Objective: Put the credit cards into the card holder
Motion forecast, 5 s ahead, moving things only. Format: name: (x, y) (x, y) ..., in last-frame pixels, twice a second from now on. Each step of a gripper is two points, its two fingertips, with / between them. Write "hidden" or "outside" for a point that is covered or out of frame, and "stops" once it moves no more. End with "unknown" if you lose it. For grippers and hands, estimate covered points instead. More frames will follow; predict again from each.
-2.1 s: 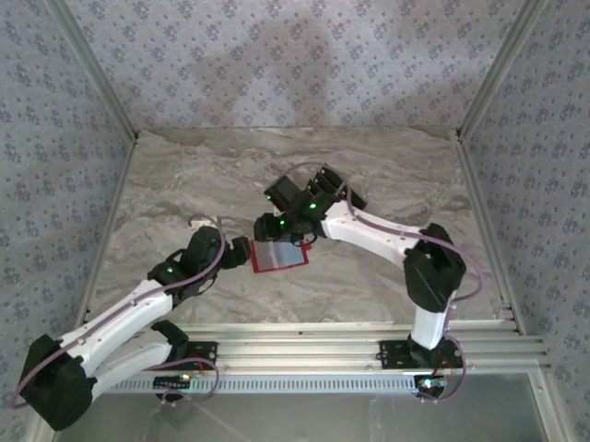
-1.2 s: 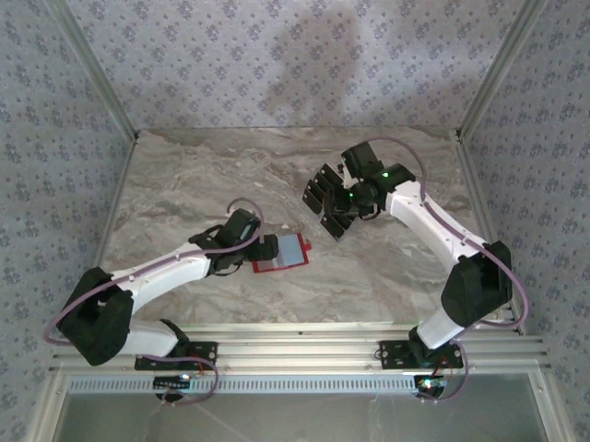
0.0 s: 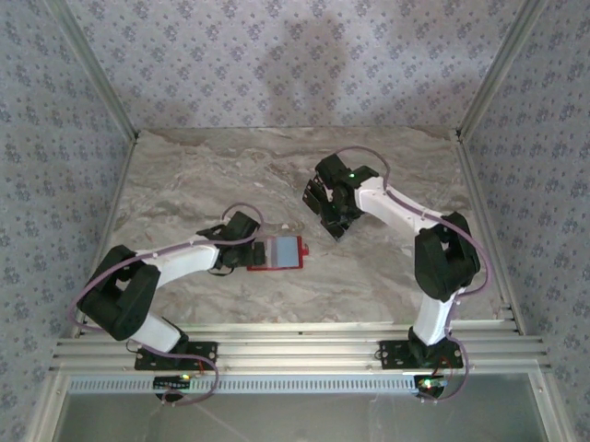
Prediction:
black credit card: (332, 227) (332, 227) (332, 227) (332, 227) (332, 227) (331, 223) (314, 216) (300, 219) (295, 232) (290, 245) (285, 247)
robot's left gripper: (225, 257)/(256, 254) (228, 247)/(259, 244) (226, 247)/(258, 243) (226, 246)/(257, 242) (227, 245)/(258, 241) (227, 245)/(259, 241) (227, 247)/(259, 245) (226, 249)/(258, 248) (225, 252)/(257, 253) (219, 259)/(251, 258) (219, 260)/(250, 258)
robot's right gripper: (330, 220)/(344, 216) (330, 224)/(339, 220) (331, 228)/(339, 224) (330, 228)/(335, 226) (330, 227)/(334, 225) (332, 225)/(333, 225) (325, 212)/(326, 212) (287, 235)/(287, 235) (286, 253)/(287, 253) (294, 253)/(294, 253) (289, 246)/(290, 246)

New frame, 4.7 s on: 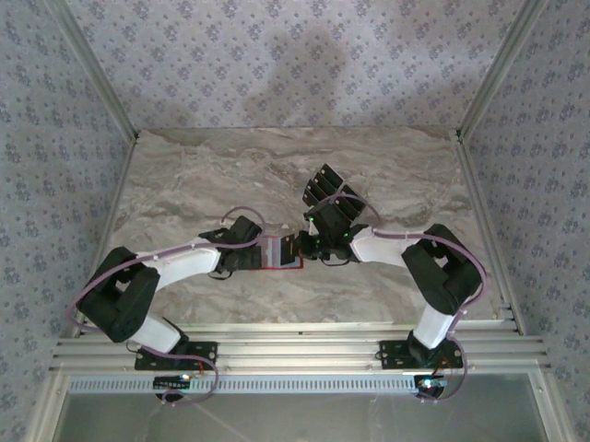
black credit card: (288, 250) (283, 246) (278, 246) (280, 250) stops

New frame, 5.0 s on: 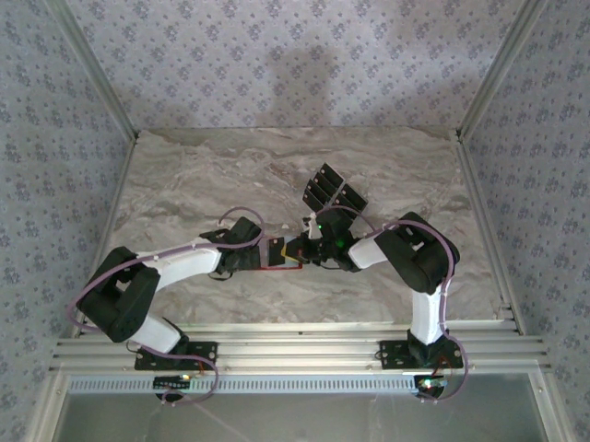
black credit card: (276, 251) (274, 251) (274, 251) (275, 251) (275, 251) (271, 252) (265, 252) (265, 252) (265, 252) (264, 252) (260, 252)
robot's left gripper: (217, 261)/(249, 258) (217, 261)/(249, 258) (213, 260)/(245, 257) (206, 255)/(238, 251) (207, 258)/(239, 254) stops
robot's right gripper: (283, 252)/(284, 253) (281, 252)/(281, 252) (280, 247)/(289, 251) (288, 242)/(291, 243) (288, 248)/(289, 248) (282, 250)/(283, 250) (274, 251)/(276, 251) (269, 252)/(270, 252) (275, 246)/(277, 246) (275, 251)/(277, 251) (269, 251)/(271, 251)

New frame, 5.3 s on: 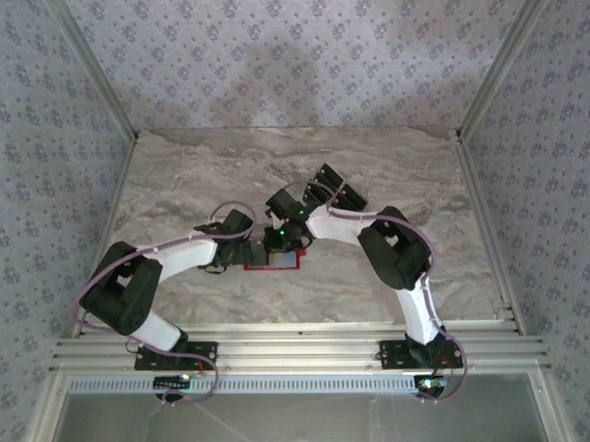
robot's right gripper: (268, 250)/(271, 250) (276, 257)/(279, 257) (284, 256)/(287, 256) (279, 253)/(281, 253) (276, 256)/(278, 256) (273, 258)/(274, 258) (267, 257)/(268, 257) (275, 248)/(277, 248) (276, 254)/(278, 254) stops

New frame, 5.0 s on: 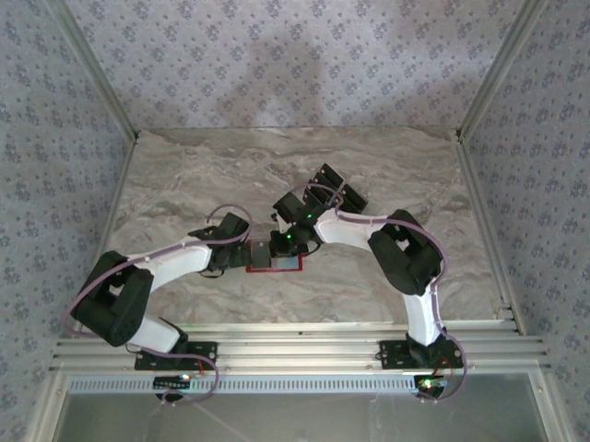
robot's left gripper: (209, 261)/(240, 256) (207, 264)/(239, 259) (208, 264)/(239, 259) (210, 265)/(241, 259) (205, 265)/(237, 259) (207, 257)/(239, 250) (214, 258)/(246, 252) (226, 257)/(258, 252) (242, 260)/(274, 258) (244, 258)/(275, 258) (238, 261)/(269, 261)
robot's right gripper: (273, 255)/(275, 255) (271, 257)/(273, 256) (271, 261)/(273, 261) (269, 262)/(271, 262) (272, 244)/(282, 243) (279, 245)/(290, 242) (278, 248)/(289, 245) (272, 247)/(283, 246) stops

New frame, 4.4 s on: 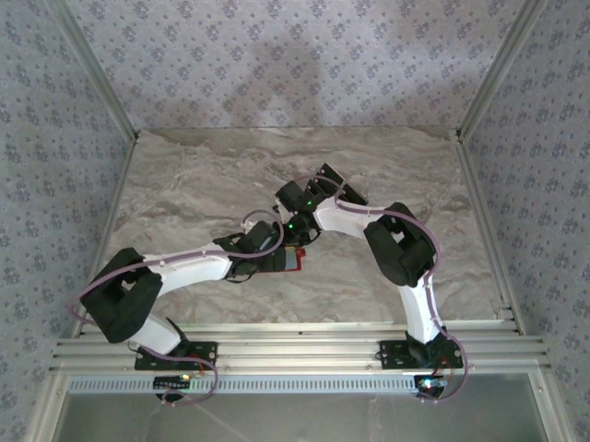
robot's left gripper: (246, 258)/(277, 257) (238, 261)/(269, 260) (238, 262)/(268, 261) (238, 262)/(269, 261) (238, 263)/(268, 262) (239, 263)/(269, 263) (239, 264)/(269, 263) (238, 264)/(268, 263) (238, 264)/(269, 263) (236, 262)/(267, 261) (234, 260)/(264, 258)
robot's right gripper: (271, 247)/(283, 247) (271, 247)/(282, 246) (278, 242)/(289, 243) (272, 246)/(284, 248) (273, 250)/(285, 252) (275, 251)/(287, 253) (275, 251)/(286, 253) (273, 251)/(285, 253) (274, 251)/(286, 254) (279, 250)/(290, 254) (280, 251)/(291, 255)

